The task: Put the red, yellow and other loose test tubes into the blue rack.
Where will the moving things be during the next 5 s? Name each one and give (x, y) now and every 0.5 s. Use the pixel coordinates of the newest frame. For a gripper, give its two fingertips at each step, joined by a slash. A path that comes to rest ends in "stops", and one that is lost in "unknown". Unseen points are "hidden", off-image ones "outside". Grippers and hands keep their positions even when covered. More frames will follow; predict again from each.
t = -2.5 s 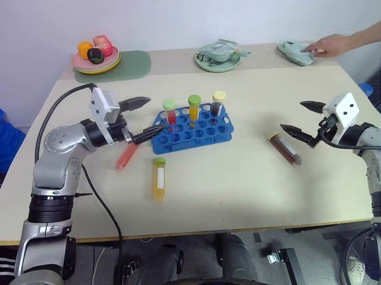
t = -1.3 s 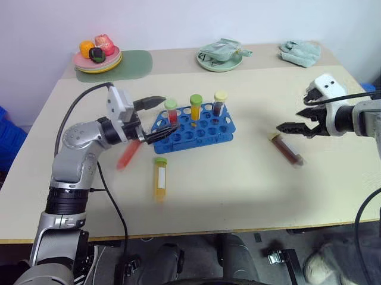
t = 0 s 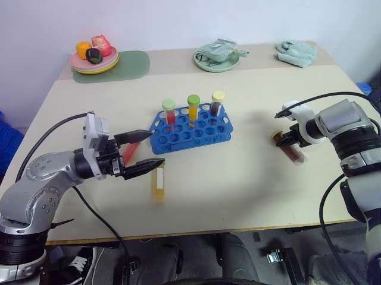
brown test tube with cream cap: (289, 147) (265, 133) (236, 117) (219, 112) (214, 111) (215, 112) (217, 111) (215, 116) (218, 121) (222, 122) (224, 122)
left gripper: (153, 133)/(165, 159) (150, 129)/(162, 155) (146, 125)/(158, 150) (145, 126)/(158, 150) (148, 126)/(161, 150) (154, 119)/(169, 142) (154, 125)/(167, 150) (154, 123)/(167, 148) (146, 124)/(163, 147) (138, 139)/(149, 155) (145, 161)/(137, 164)
right gripper: (283, 137)/(276, 144) (264, 124)/(254, 129) (240, 107)/(226, 112) (226, 103)/(211, 107) (221, 102)/(206, 106) (223, 103)/(207, 107) (225, 103)/(210, 106) (221, 104)/(204, 111) (233, 106)/(215, 124) (250, 115)/(238, 143) (246, 126)/(243, 157)

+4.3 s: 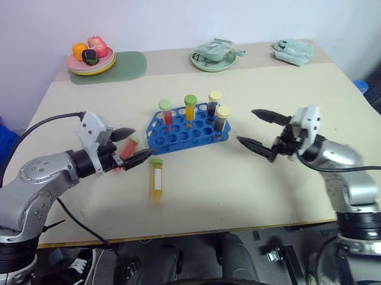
yellow test tube with green cap: (158, 180) (158, 180) (158, 180) (158, 180) (158, 180) (158, 180) (158, 180) (158, 180) (159, 179) (152, 170) (150, 141)
left gripper: (136, 130)/(154, 151) (142, 152)/(142, 160) (143, 164)/(130, 162) (128, 138)/(122, 138) (133, 151)/(129, 148) (148, 172)/(140, 170) (161, 175)/(148, 174) (172, 173)/(155, 173) (169, 173)/(155, 173) (159, 164)/(148, 164) (151, 132)/(155, 137)
right gripper: (251, 111)/(236, 137) (248, 122)/(241, 152) (245, 131)/(245, 163) (246, 131)/(246, 163) (244, 129)/(244, 162) (243, 130)/(243, 162) (243, 130)/(243, 162) (243, 130)/(243, 162) (243, 129)/(243, 161) (244, 128)/(243, 160) (245, 126)/(243, 158)

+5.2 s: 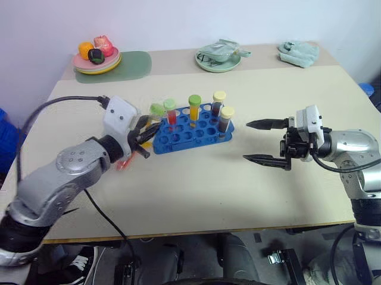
yellow test tube with green cap: (152, 126) (186, 107) (200, 114) (210, 118) (202, 118) (201, 124) (199, 127) stops
left gripper: (149, 115)/(163, 122) (183, 97)/(195, 105) (200, 106)/(210, 114) (209, 107)/(218, 116) (202, 108)/(213, 116) (200, 108)/(214, 120) (186, 107)/(207, 126) (146, 117)/(167, 130) (121, 129)/(135, 134) (131, 142)/(125, 137) (136, 149)/(124, 142)
right gripper: (246, 125)/(242, 156) (254, 125)/(249, 154) (262, 122)/(255, 152) (265, 122)/(257, 151) (266, 121)/(258, 151) (266, 120)/(258, 150) (266, 117)/(258, 147) (265, 115)/(257, 145) (262, 114)/(254, 144) (258, 114)/(251, 144) (258, 115)/(251, 144)

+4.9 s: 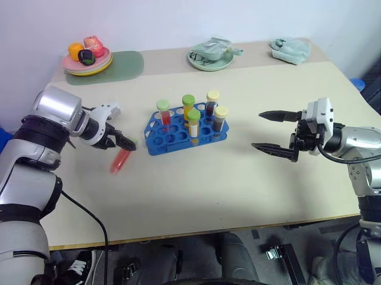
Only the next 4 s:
red test tube with pale green cap: (128, 153) (125, 155) (131, 134) (136, 114) (154, 107) (171, 116) (177, 123) (174, 128) (174, 132)
left gripper: (136, 148)/(124, 141) (137, 152)/(126, 145) (136, 130)/(135, 128) (136, 108)/(144, 112) (149, 99)/(162, 107) (168, 107)/(180, 116) (174, 114)/(186, 123) (169, 118)/(184, 126) (163, 113)/(183, 127)
right gripper: (258, 115)/(251, 144) (258, 115)/(251, 144) (259, 115)/(252, 144) (260, 114)/(253, 143) (263, 115)/(256, 144) (269, 116)/(261, 145) (272, 116)/(263, 145) stops

